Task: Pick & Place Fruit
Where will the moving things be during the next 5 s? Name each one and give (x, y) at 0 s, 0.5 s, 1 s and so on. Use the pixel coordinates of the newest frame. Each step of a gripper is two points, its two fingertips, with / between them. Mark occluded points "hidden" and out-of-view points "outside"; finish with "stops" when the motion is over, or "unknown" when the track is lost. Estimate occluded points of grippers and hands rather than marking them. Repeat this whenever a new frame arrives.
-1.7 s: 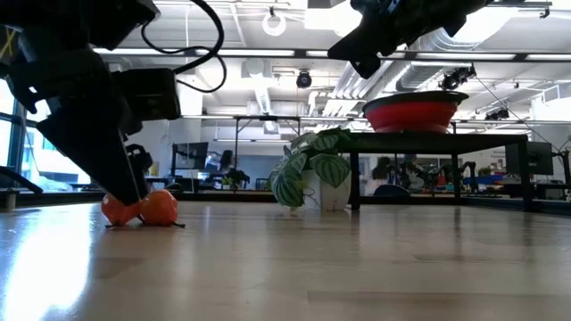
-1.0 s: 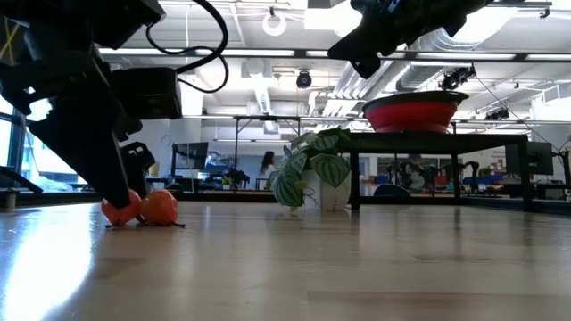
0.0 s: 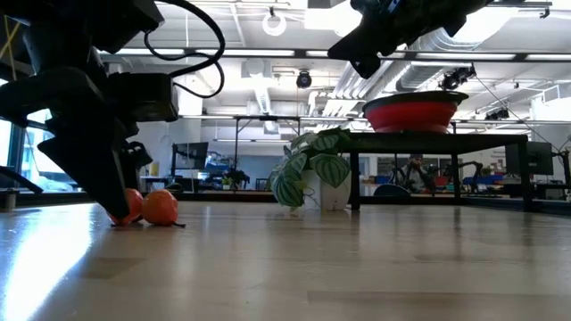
small red-orange fruit: (125, 206) (136, 166) hidden hidden hidden hidden hidden hidden hidden hidden hidden
robot's left gripper: (105, 234)/(88, 234) (115, 194)/(101, 190) (219, 103)/(219, 91) outside outside outside outside outside outside outside outside
robot's right gripper: (328, 53)/(328, 54) (330, 47)/(330, 48) outside outside outside outside outside outside outside outside outside

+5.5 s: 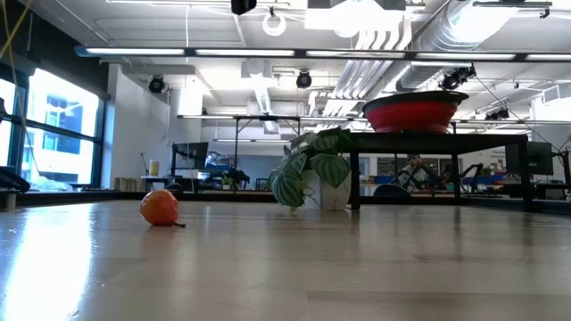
robot's left gripper: outside outside outside outside outside outside outside outside outside (272, 4)/outside (248, 41)/(242, 24)
robot's right gripper: outside outside outside outside outside outside (375, 31)/(375, 31) (397, 77)/(397, 77) (405, 87)/(407, 87) (384, 79)/(395, 78) (350, 37)/(352, 43)

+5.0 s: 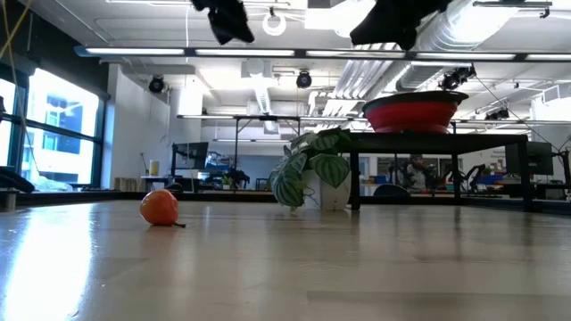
robot's left gripper: (248, 41)/(242, 24) (218, 105)/(214, 102) (218, 107)/(218, 107) (185, 119)/(185, 119) (177, 144)/(176, 143) (186, 147)/(165, 139) (180, 166)/(152, 156) (169, 210)/(134, 202) (168, 212)/(133, 206) (164, 212)/(138, 207) (166, 208)/(145, 203)
robot's right gripper: (350, 37)/(352, 43) (350, 27)/(351, 33) (347, 38)/(348, 43) (341, 47)/(342, 53) (332, 35)/(333, 41) stops

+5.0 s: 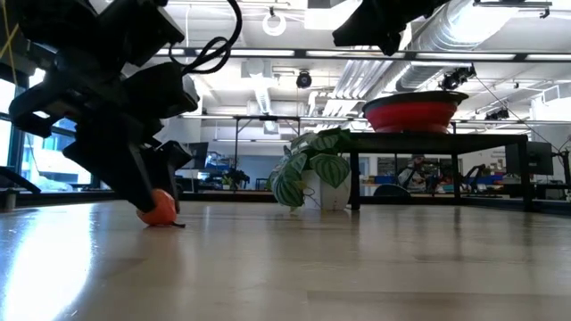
small red-orange fruit: (156, 208) (153, 208) (152, 209) (149, 209) (149, 209) (185, 174) (221, 139) (269, 88) (313, 1) stops
robot's left gripper: (166, 208)/(145, 203) (163, 207)/(142, 200) (169, 203)/(148, 195) (151, 214)/(129, 207) (152, 214)/(130, 207) (151, 214)/(132, 208) (171, 198)/(157, 189) (261, 106)/(256, 85) (308, 21)/outside stops
robot's right gripper: (333, 37)/(334, 43) (333, 33)/(333, 40) (333, 33)/(334, 40) (333, 33)/(334, 40) (333, 33)/(334, 40) (333, 33)/(334, 39) (335, 26)/(336, 32) outside outside (338, 2)/(332, 3) outside

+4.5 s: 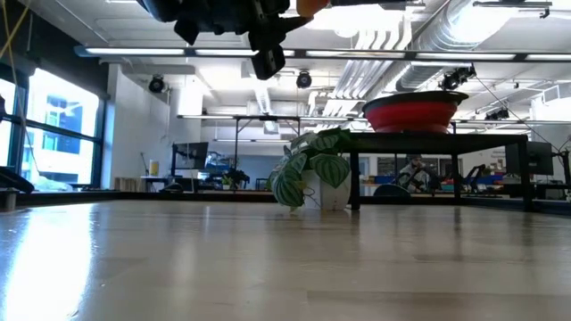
small red-orange fruit: (312, 3) (312, 3) (312, 3) (313, 3) (313, 5) (317, 0) (360, 29) (390, 52) (406, 80) hidden hidden
robot's left gripper: (307, 21)/outside (307, 21)/outside (307, 21)/outside (307, 22)/outside (311, 21)/outside (314, 18)/outside (311, 23)/outside (310, 27)/outside (309, 31)/outside (310, 30)/outside (314, 38)/(308, 7)
robot's right gripper: (338, 2)/(332, 3) outside outside outside outside outside (372, 20)/(372, 20) (400, 42)/(400, 42) (414, 77)/(414, 77) (415, 85)/(419, 83) (390, 62)/(397, 63)

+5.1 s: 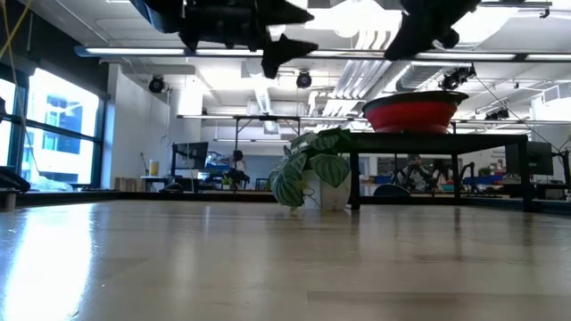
robot's left gripper: (314, 46)/(311, 19) (312, 56)/(313, 47) (316, 37)/(316, 37) (275, 20)/(275, 20) (244, 21)/(244, 21) outside outside outside (208, 0)/(208, 0) (208, 0)/(208, 0) outside
robot's right gripper: (386, 58)/(390, 60) (374, 34)/(374, 34) (370, 1)/(370, 1) outside outside outside outside outside outside outside outside

